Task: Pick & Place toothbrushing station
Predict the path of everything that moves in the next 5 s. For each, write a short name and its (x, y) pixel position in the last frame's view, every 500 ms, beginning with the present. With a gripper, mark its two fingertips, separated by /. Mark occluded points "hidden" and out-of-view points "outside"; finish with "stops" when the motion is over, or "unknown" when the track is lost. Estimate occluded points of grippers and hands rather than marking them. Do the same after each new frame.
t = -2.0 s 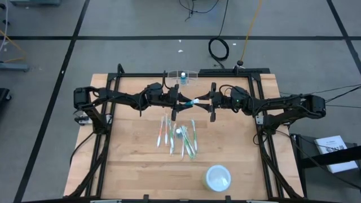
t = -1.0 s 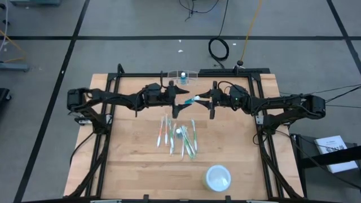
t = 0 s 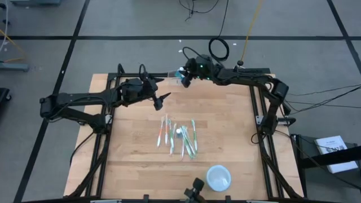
small blue bottle with white cap: (179, 73) (183, 76) (184, 77) (184, 79) stops
robot's left gripper: (164, 79)/(170, 92) (164, 80)/(170, 93) (164, 80)/(170, 93) (163, 80)/(170, 93) (163, 80)/(170, 93) (165, 90)/(169, 103) (178, 123)/(176, 136) (179, 124)/(179, 135) (179, 126)/(179, 136) stops
robot's right gripper: (180, 71)/(181, 69) (183, 73)/(184, 71) (183, 75)/(185, 73) (183, 78)/(185, 75) (182, 77)/(185, 73) (182, 78)/(184, 73) (192, 89)/(194, 83) (191, 93)/(192, 87) stops

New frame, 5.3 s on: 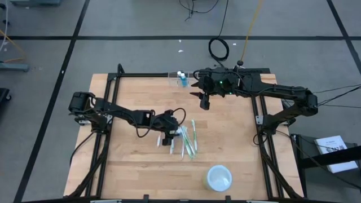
small blue bottle with white cap: (179, 133) (179, 133) (179, 133) (180, 133) (180, 105) (179, 78) (180, 78) (181, 79) (182, 79) (181, 81) (181, 84)
robot's left gripper: (180, 126)/(180, 134) (180, 126)/(180, 134) (180, 127)/(180, 133) (181, 128)/(181, 131) (178, 98)/(179, 102) (180, 72)/(181, 76) (177, 69)/(178, 72) (180, 72)/(181, 74) (181, 74)/(183, 76) (181, 79)/(182, 82) (178, 73)/(182, 80)
robot's right gripper: (191, 93)/(192, 87) (191, 93)/(192, 87) (191, 93)/(192, 87) (191, 93)/(192, 87) (197, 89)/(198, 83) (206, 84)/(207, 77) stops

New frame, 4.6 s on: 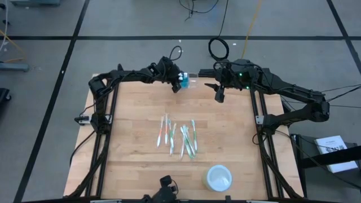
orange and white toothbrush: (160, 132) (160, 132) (160, 132) (160, 132) (160, 132) (160, 132) (160, 132) (157, 130) (155, 121) (162, 87) (167, 76)
robot's left gripper: (181, 79)/(182, 82) (177, 72)/(181, 80) (169, 95)/(173, 103) (158, 111)/(163, 118) (155, 114)/(162, 119) (157, 115)/(164, 121) (155, 120)/(160, 122) (156, 120)/(158, 121) (161, 106)/(161, 106) (165, 64)/(165, 64) (168, 51)/(168, 51)
robot's right gripper: (205, 83)/(207, 77) (206, 83)/(207, 78) (215, 92)/(216, 86) (223, 94)/(225, 88) stops

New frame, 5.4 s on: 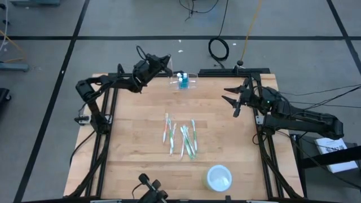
orange and white toothbrush: (165, 128) (165, 128) (165, 128) (165, 128) (165, 128) (165, 128) (165, 128) (165, 128) (161, 126) (158, 117) (165, 87)
robot's left gripper: (171, 56)/(171, 56) (173, 61)/(173, 61) (169, 59)/(171, 60) (168, 56)/(174, 60) (166, 88)/(170, 94) (162, 110)/(167, 113) (163, 113)/(169, 115) (160, 114)/(166, 117) (159, 115)/(162, 116) (166, 111)/(166, 111) (170, 73)/(170, 73)

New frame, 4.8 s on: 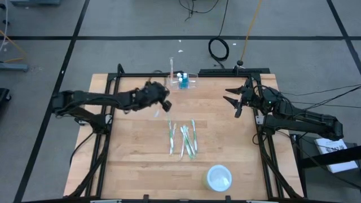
orange and white toothbrush: (161, 104) (169, 75) (172, 65) (172, 67) (174, 71) (175, 73) stops
robot's left gripper: (169, 90)/(169, 90) (172, 60)/(172, 60) (173, 55)/(173, 55) (172, 57)/(172, 57) (174, 61)/(175, 62) (172, 57)/(178, 62) (178, 77)/(183, 86) (174, 117)/(178, 124) (173, 119)/(178, 125) (169, 123)/(175, 128) (169, 124)/(174, 128)

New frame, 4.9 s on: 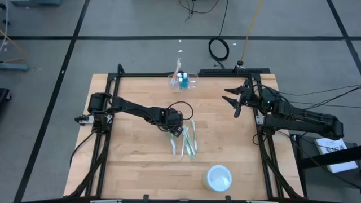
pale orange and white toothbrush: (173, 140) (167, 137) (170, 124) (174, 85) (173, 68) (175, 70) (176, 74) stops
green and white toothbrush: (171, 135) (161, 133) stops
robot's left gripper: (169, 124)/(175, 128) (172, 127)/(174, 128) (183, 117)/(183, 117) (176, 72)/(177, 72) (172, 54)/(172, 54) (176, 60)/(176, 61) (177, 66)/(177, 67) (172, 64)/(176, 67) (169, 62)/(177, 70) (159, 112)/(161, 122) (170, 126)/(173, 134)

